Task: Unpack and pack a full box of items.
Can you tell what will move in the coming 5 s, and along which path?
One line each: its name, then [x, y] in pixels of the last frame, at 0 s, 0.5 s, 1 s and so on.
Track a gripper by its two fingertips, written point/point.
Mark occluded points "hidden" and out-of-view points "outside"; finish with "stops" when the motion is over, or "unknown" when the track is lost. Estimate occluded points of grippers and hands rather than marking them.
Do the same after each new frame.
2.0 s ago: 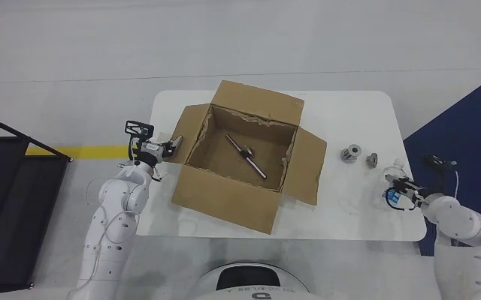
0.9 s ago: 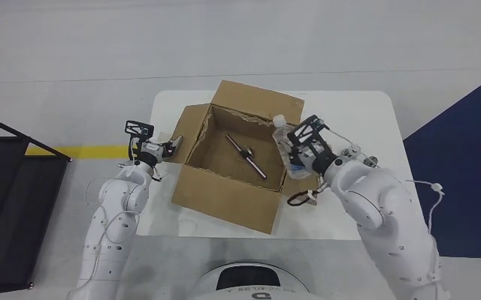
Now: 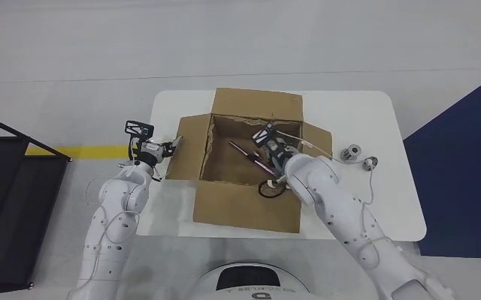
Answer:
small metal flange with holes: [371, 160] [371, 160] [371, 160] [371, 160] [371, 160] [371, 160] [366, 156] [360, 151] [355, 147] [328, 147] hidden
robot's right gripper: [267, 152]/[276, 145] [275, 149]/[284, 143] [271, 152]/[304, 131] [345, 139]/[388, 130] [364, 151]/[411, 149] [364, 154]/[383, 154] [368, 154]/[372, 154] [382, 146]/[382, 146] [357, 141]/[357, 141] [308, 144]/[308, 144] [257, 155]/[258, 155]

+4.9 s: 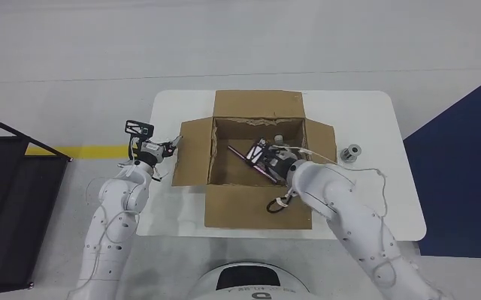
flanged metal cylinder: [350, 154] [350, 154] [350, 154] [350, 154] [350, 154] [349, 153] [338, 145] [327, 137] [269, 139] [253, 141] [243, 145]
robot's right gripper: [261, 154]/[261, 154] [260, 155]/[260, 155] [262, 165]/[266, 158] [265, 145]/[275, 135] [340, 135]/[361, 133] [336, 144]/[366, 144] [348, 149]/[358, 149] [334, 134]/[345, 129] [257, 142]/[265, 131] [250, 149]/[256, 140] [235, 150]/[240, 141]

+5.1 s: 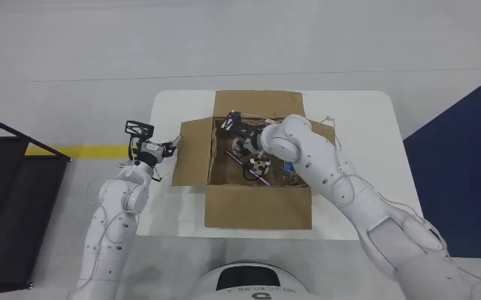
robot's left gripper: [144, 128]/[184, 137] [144, 128]/[184, 137] [133, 130]/[174, 137] [158, 139]/[194, 152] [163, 123]/[202, 134] [163, 123]/[202, 134] [183, 113]/[223, 132] [197, 123]/[234, 143] stops
robot's right gripper: [235, 149]/[240, 140] [235, 153]/[249, 134] [249, 141]/[278, 104] [306, 141]/[344, 112] [309, 142]/[345, 114] [309, 142]/[345, 114] [309, 142]/[345, 114] [309, 142]/[345, 114] [337, 131]/[362, 118] [329, 143]/[343, 149] [351, 116]/[332, 139]

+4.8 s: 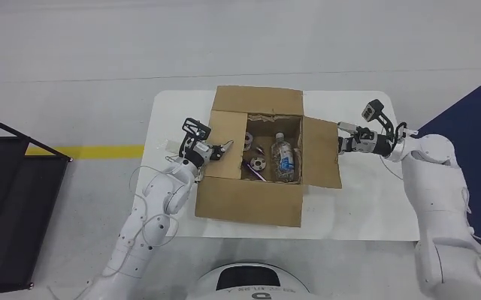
cardboard box: [260, 156] [259, 155] [257, 155] [255, 155] [254, 155] [254, 155] [253, 152] [254, 163] stops
robot's left gripper: [197, 123]/[234, 143] [197, 123]/[234, 143] [178, 124]/[217, 139] [169, 128]/[209, 142] [169, 128]/[209, 142] [176, 128]/[216, 145] [162, 130]/[203, 142] [150, 129]/[191, 137] [159, 120]/[200, 133] [180, 114]/[219, 129] [183, 115]/[221, 131]
robot's right gripper: [340, 124]/[330, 144] [343, 116]/[324, 136] [313, 129]/[303, 139] [285, 135]/[289, 138] [296, 124]/[299, 126] [314, 88]/[318, 106] [304, 80]/[298, 101] [300, 85]/[290, 104] [287, 105]/[288, 117] [290, 116]/[293, 121] [287, 123]/[285, 115]

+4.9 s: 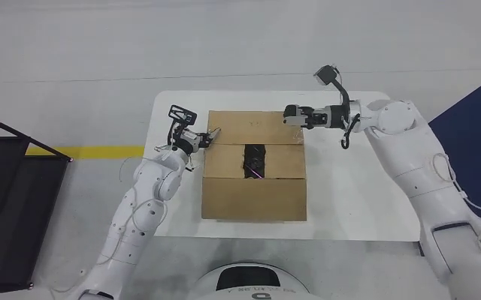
cardboard box: [255, 166] [255, 166] [255, 166] [255, 166] [253, 160] [252, 154] [252, 154] [252, 154] [252, 153] [253, 152] [255, 155]
robot's left gripper: [183, 115]/[221, 131] [183, 115]/[221, 131] [183, 115]/[221, 131] [183, 115]/[221, 131] [183, 115]/[221, 131] [183, 115]/[221, 131] [171, 110]/[211, 122] [147, 122]/[187, 136] [154, 136]/[192, 154] [169, 133]/[206, 152] [170, 131]/[207, 149]
robot's right gripper: [286, 123]/[284, 114] [297, 132]/[291, 126] [334, 179]/[328, 187] [316, 182]/[307, 193] [318, 179]/[303, 195] [326, 165]/[300, 186] [329, 152]/[298, 173] [294, 143]/[283, 156] [289, 130]/[284, 140] [290, 133]/[287, 142] [308, 139]/[290, 140]

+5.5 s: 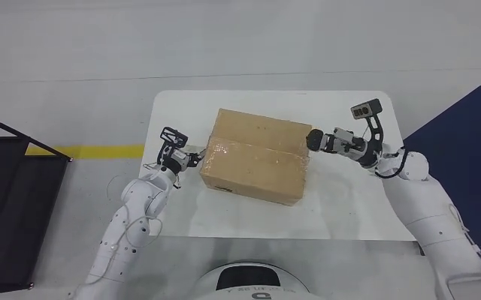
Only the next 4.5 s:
robot's left gripper: [174, 132]/[210, 151] [178, 131]/[213, 152] [174, 127]/[211, 145] [162, 118]/[203, 133] [183, 101]/[225, 126] [222, 105]/[262, 141] [235, 114]/[270, 147] [147, 102]/[195, 116] [151, 119]/[191, 129] [165, 116]/[204, 126]
robot's right gripper: [338, 132]/[307, 137] [304, 148]/[296, 153] [298, 150]/[294, 155] stops

